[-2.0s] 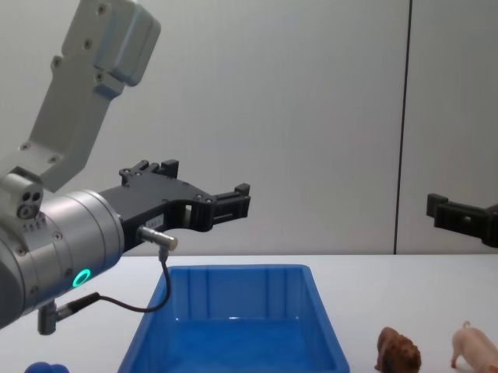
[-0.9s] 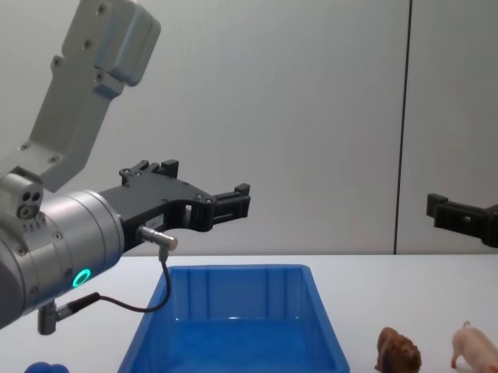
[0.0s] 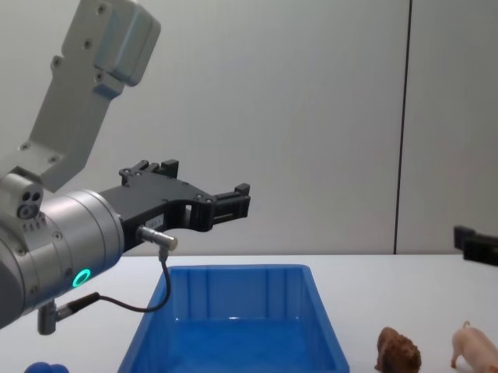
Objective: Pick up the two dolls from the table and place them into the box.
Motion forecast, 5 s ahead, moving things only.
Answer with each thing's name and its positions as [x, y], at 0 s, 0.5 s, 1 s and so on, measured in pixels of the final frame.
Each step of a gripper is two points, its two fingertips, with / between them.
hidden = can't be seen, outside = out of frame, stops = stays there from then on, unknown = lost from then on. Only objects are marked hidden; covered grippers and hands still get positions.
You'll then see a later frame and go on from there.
pink toy pig: [478, 351] [478, 351] [478, 351] [478, 351] [476, 344] [458, 301] [407, 241] [334, 291] [261, 340] [230, 360] [226, 363]
right gripper: [460, 236]/[496, 212] [480, 305]/[496, 274] [480, 371]/[496, 342] [487, 371]/[496, 361] [495, 366]/[496, 360] [479, 320]/[491, 307] [429, 252]/[449, 239] [359, 266]/[385, 251] [289, 281]/[320, 262] [278, 290]/[329, 260] [322, 315]/[379, 283]

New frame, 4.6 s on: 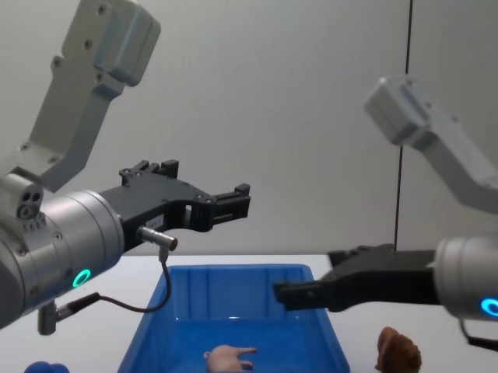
pink toy pig: [226, 363] [226, 363] [226, 363] [226, 363] [226, 363] [226, 363] [226, 362] [224, 363] [209, 366] stops
brown toy lion: [398, 355] [398, 355] [398, 355] [400, 355] [401, 342] [380, 327] [327, 335] [282, 343] [271, 353] stops
left gripper: [171, 165]/[244, 190] [171, 165]/[244, 190] [171, 165]/[244, 190] [171, 165]/[244, 190] [171, 165]/[244, 190] [171, 165]/[244, 190] [171, 165]/[244, 190] [171, 165]/[244, 190] [171, 165]/[244, 190] [171, 165]/[244, 190] [119, 197]/[187, 223]
right gripper: [279, 292]/[334, 260] [333, 320]/[391, 288] [376, 350]/[437, 319] [389, 371]/[434, 350] [402, 366]/[429, 351] [380, 341]/[408, 319] [323, 305]/[356, 284] [279, 280]/[319, 258] [290, 295]/[346, 264] [348, 310]/[404, 278] [371, 315]/[428, 282]

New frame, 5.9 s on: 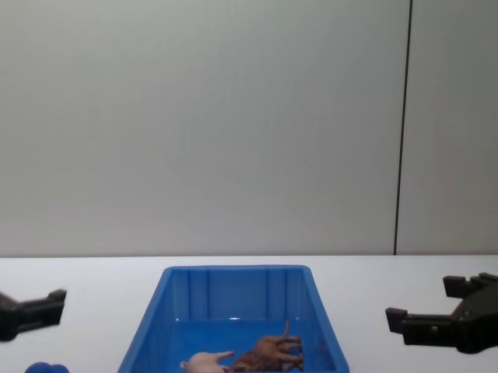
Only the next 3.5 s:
blue rounded toy: [46, 371] [46, 371] [46, 371] [43, 371] [46, 357] [71, 311] [146, 269] [217, 330]
left gripper: [0, 267]/[60, 296] [0, 313]/[55, 344] [0, 352]/[54, 371] [10, 367]/[57, 371] [32, 356]/[65, 361] [59, 309]/[94, 324] [129, 245]/[168, 264] [181, 220]/[234, 252]

